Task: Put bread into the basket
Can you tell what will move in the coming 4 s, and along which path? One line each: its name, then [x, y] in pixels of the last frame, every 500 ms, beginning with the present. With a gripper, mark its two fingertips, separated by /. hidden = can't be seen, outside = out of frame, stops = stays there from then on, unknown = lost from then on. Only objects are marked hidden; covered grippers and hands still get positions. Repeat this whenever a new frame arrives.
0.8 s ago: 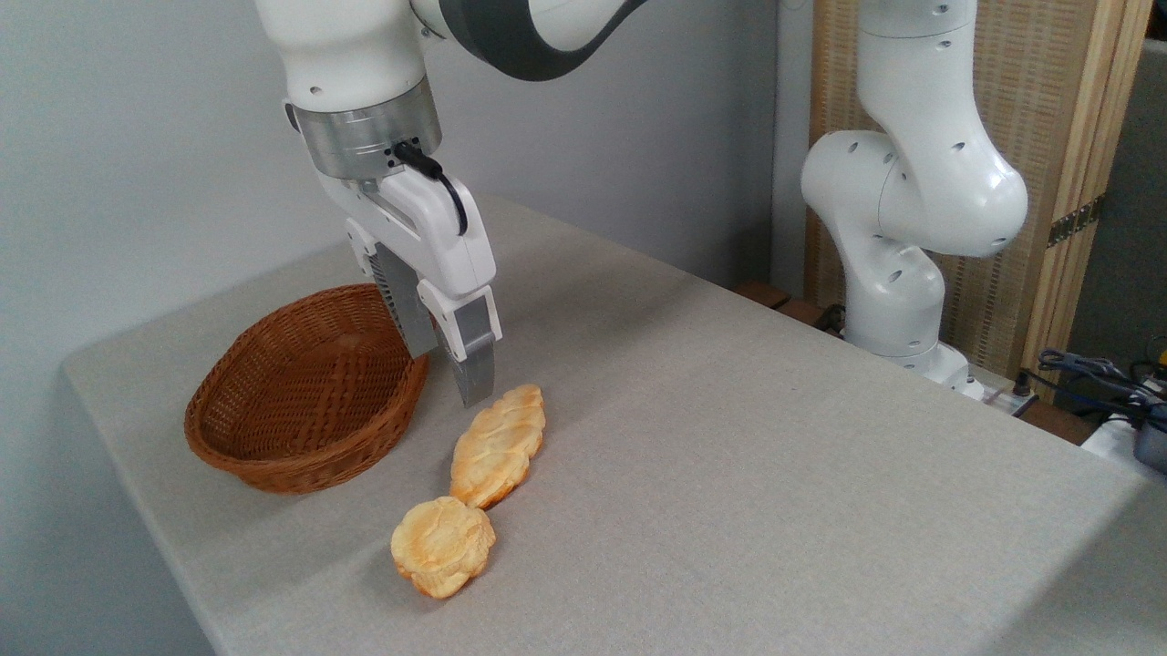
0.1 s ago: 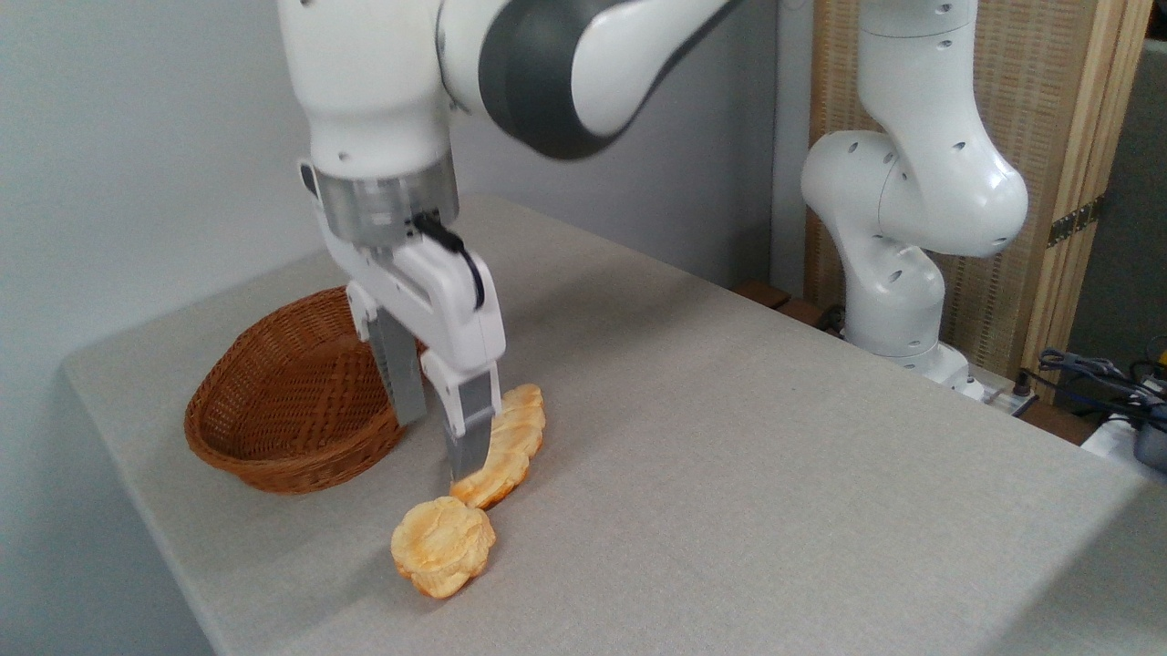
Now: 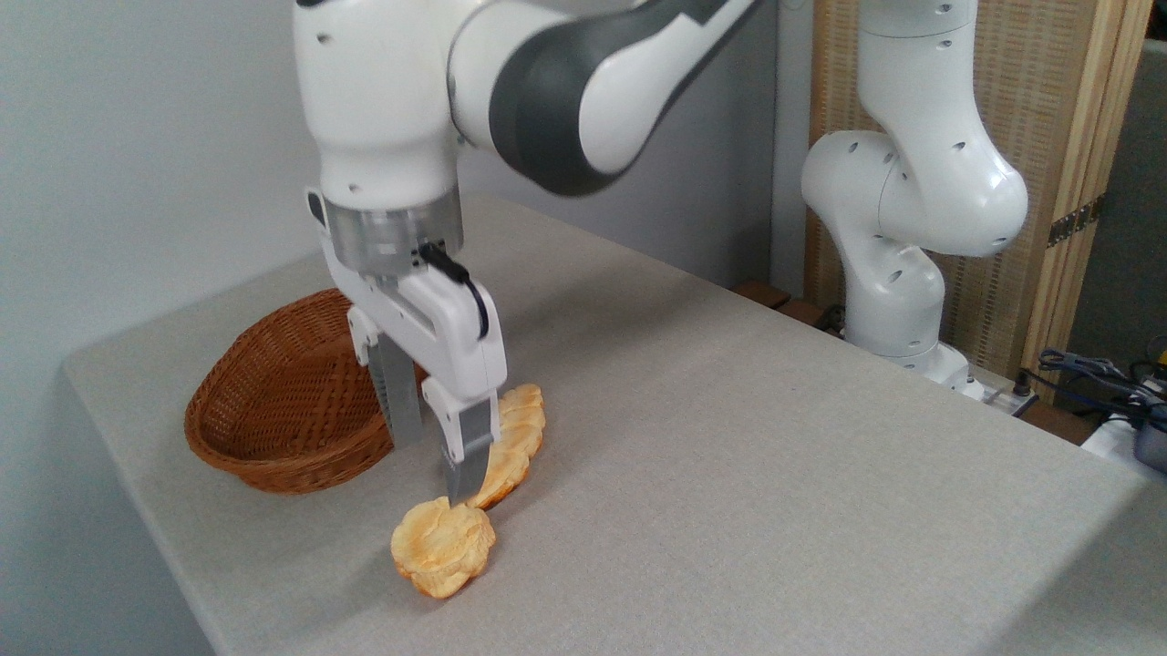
round golden bread roll: [443, 547] [443, 547] [429, 541] [430, 546] [345, 454] [301, 366] [304, 358] [334, 379] [341, 384]
robot gripper: [407, 443]/[465, 499] [421, 512]/[476, 567] [416, 521]/[467, 578] [420, 529]/[456, 562] [337, 437]/[371, 468] [294, 352]/[326, 380] [297, 345]/[327, 372] [287, 343]/[333, 385] [360, 364]/[417, 413]

